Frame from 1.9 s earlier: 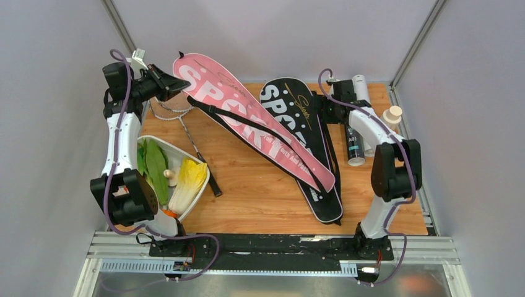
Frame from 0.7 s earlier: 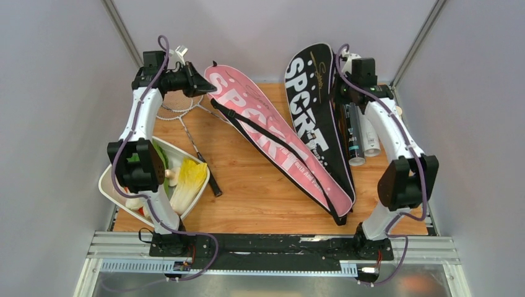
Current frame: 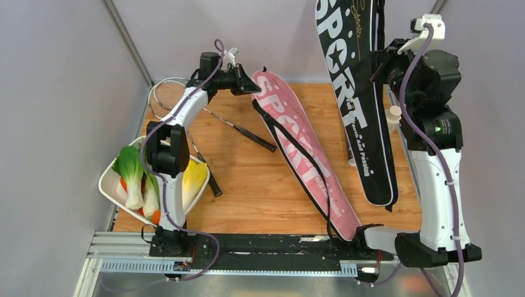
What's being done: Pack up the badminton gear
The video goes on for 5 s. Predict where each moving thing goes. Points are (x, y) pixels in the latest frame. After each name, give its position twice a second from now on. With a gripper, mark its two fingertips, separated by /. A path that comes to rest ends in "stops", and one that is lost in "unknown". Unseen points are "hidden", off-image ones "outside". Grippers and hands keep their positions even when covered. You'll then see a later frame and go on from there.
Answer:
pink racket bag: (302, 150) (312, 154) stops
black racket bag: (357, 89) (359, 119) (339, 150) (314, 181) (301, 199) (304, 197) (308, 186) (309, 176) (307, 171) (305, 168) (304, 167)
white badminton racket with black grip: (212, 115) (212, 115) (212, 115) (212, 115) (212, 115) (212, 115) (212, 115) (212, 115) (212, 115) (216, 119) (221, 129)
robot's left gripper: (261, 90)/(262, 90) (267, 83)/(274, 79) (227, 74)/(239, 70) (224, 131)/(234, 128) (215, 136)/(227, 133) (204, 137)/(216, 134) (199, 131)/(209, 123) (226, 129)/(233, 120) (239, 135)/(245, 126) (238, 139)/(240, 136) (233, 153)/(237, 151)
robot's right gripper: (373, 53)/(373, 53) (359, 68)/(359, 68) (318, 114)/(318, 114) (278, 177)/(279, 177) (270, 191)/(282, 184) (282, 194)/(282, 193) (291, 169)/(291, 169) (303, 150)/(303, 150) (302, 147)/(302, 147) (302, 146)/(302, 146) (294, 145)/(294, 145)

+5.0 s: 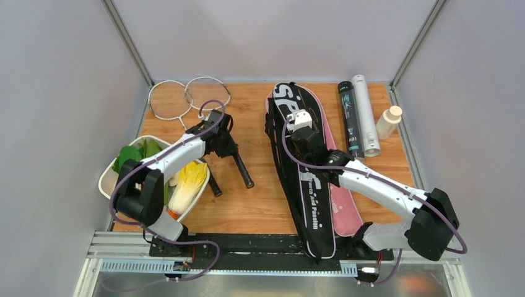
black racket bag: (304, 167) (301, 159) (300, 155) (299, 154) (298, 153) (295, 154) (292, 156) (289, 154) (285, 146) (290, 151) (291, 151)
white badminton racket with black grip: (221, 129) (227, 154) (227, 171) (225, 184) (229, 180) (234, 173) (240, 166) (243, 169) (240, 185) stops
robot's left gripper: (233, 152)/(237, 150) (226, 178)/(230, 176) (213, 203)/(217, 202) (209, 213)/(213, 212) (213, 213)/(216, 213) (215, 210)/(218, 211) (225, 197)/(228, 196) (230, 192)/(233, 192) (235, 196)/(235, 196) (227, 204)/(239, 201) (236, 217)/(250, 213)
robot's right gripper: (294, 145)/(294, 145) (283, 145)/(283, 145) (283, 139)/(283, 139) (280, 139)/(280, 139) (277, 137)/(277, 137) (275, 137)/(275, 137) (272, 135)/(272, 135) (274, 133)/(274, 133) (271, 122)/(271, 122) (274, 136)/(274, 136) (274, 134)/(274, 134)

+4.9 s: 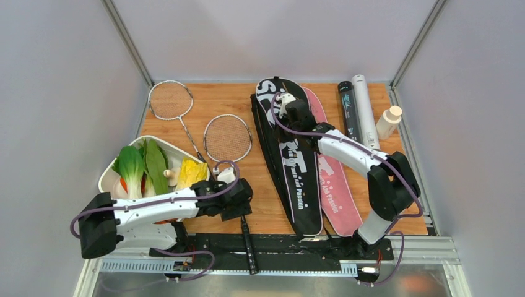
white badminton racket with black grip: (238, 186) (238, 186) (239, 186) (230, 184) (225, 181) (236, 180) (246, 179) (252, 177) (256, 174) (260, 170) (265, 156)
robot's left gripper: (236, 214)/(250, 210) (239, 221)/(248, 218) (243, 216)/(243, 216) (231, 221)/(231, 221) (236, 214)/(236, 214) (243, 215)/(243, 215) (243, 216)/(243, 216) (256, 201)/(256, 201) (266, 189)/(266, 189) (255, 194)/(255, 194) (264, 178)/(264, 178)
robot's right gripper: (274, 134)/(274, 134) (276, 137)/(276, 137) (275, 137)/(275, 137) (277, 136)/(277, 136) (276, 137)/(276, 137) (275, 133)/(275, 133) (275, 123)/(275, 123) (270, 132)/(270, 132) (271, 124)/(271, 124) (273, 131)/(273, 131) (268, 142)/(268, 142)

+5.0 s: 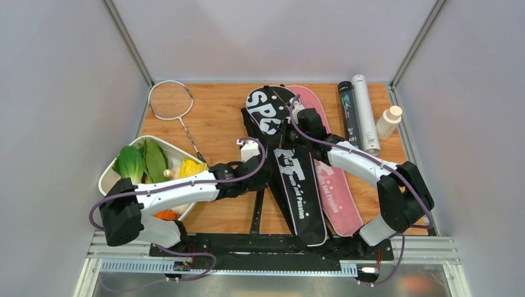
white badminton racket with black grip: (265, 156) (270, 154) (273, 163) (275, 158) (275, 154) (277, 153) stops
robot's left gripper: (263, 179)/(263, 179) (267, 173)/(275, 171) (247, 160)/(259, 155) (247, 190)/(257, 188) (265, 211)/(273, 210) (284, 210)/(290, 209) (270, 198)/(278, 198) (253, 177)/(259, 176) (271, 214)/(278, 214) (288, 214)/(296, 214) (284, 210)/(284, 210)
robot's right gripper: (268, 142)/(268, 142) (270, 137)/(270, 137) (270, 144)/(270, 144) (270, 137)/(270, 137) (270, 130)/(270, 130) (270, 133)/(270, 133) (274, 140)/(275, 140) (275, 145)/(275, 145) (271, 139)/(271, 139) (272, 142)/(272, 142) (276, 146)/(290, 149)

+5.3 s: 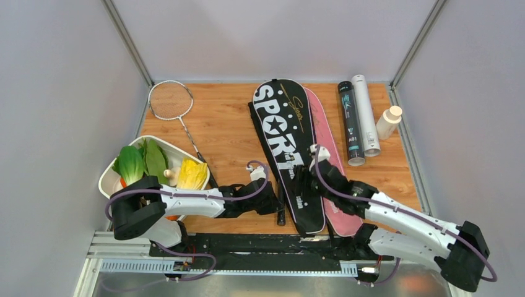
black racket bag: (289, 150) (288, 149) (288, 148) (288, 148) (287, 147) (286, 144) (285, 142) (285, 141) (285, 141) (292, 139) (295, 140)
white badminton racket with black grip: (279, 149) (279, 148) (280, 148) (281, 146) (281, 144) (281, 141) (280, 139) (280, 139) (280, 138) (289, 138) (291, 139)
robot's left gripper: (282, 206)/(282, 206) (281, 204)/(281, 204) (281, 202)/(281, 202) (284, 200)/(284, 200) (286, 197)/(286, 197) (284, 191)/(284, 191) (284, 189)/(284, 189) (284, 188)/(284, 188) (285, 187)/(285, 187) (294, 186)/(294, 186) (291, 186)/(291, 186)
robot's right gripper: (288, 186)/(300, 184) (291, 215)/(303, 211) (298, 211)/(298, 211) (299, 211)/(299, 211) (296, 208)/(296, 208) (294, 210)/(294, 210) (292, 201)/(299, 200) (294, 196)/(303, 194) (298, 194)/(298, 194) stops

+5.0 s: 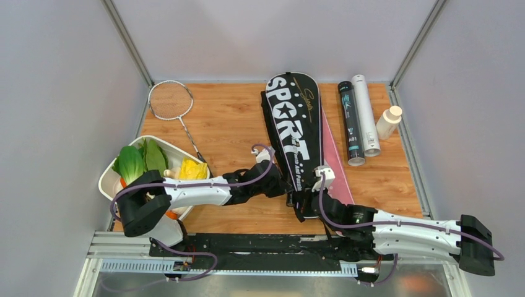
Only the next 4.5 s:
black racket bag: (295, 140) (295, 146) (294, 146) (293, 144) (293, 144) (291, 143) (282, 140) (269, 142) (270, 144) (274, 146)
white badminton racket with black grip: (291, 139) (287, 144) (283, 145) (283, 144) (283, 144) (282, 143) (274, 140) (265, 140) (267, 142) (271, 143)
robot's left gripper: (291, 186)/(291, 186) (293, 169)/(293, 169) (288, 165)/(289, 164) (244, 135)/(250, 133) (262, 146)/(269, 144) (274, 138)/(281, 135) (266, 127)/(266, 127) (261, 124)/(261, 124) (262, 131)/(262, 131) (262, 135)/(262, 135)
robot's right gripper: (295, 194)/(295, 194) (292, 200)/(292, 200) (293, 202)/(293, 202) (296, 199)/(296, 199) (296, 199)/(296, 199) (297, 198)/(297, 198) (302, 188)/(302, 188) (298, 177)/(303, 176) (285, 181)/(294, 178) (288, 183)/(291, 182)

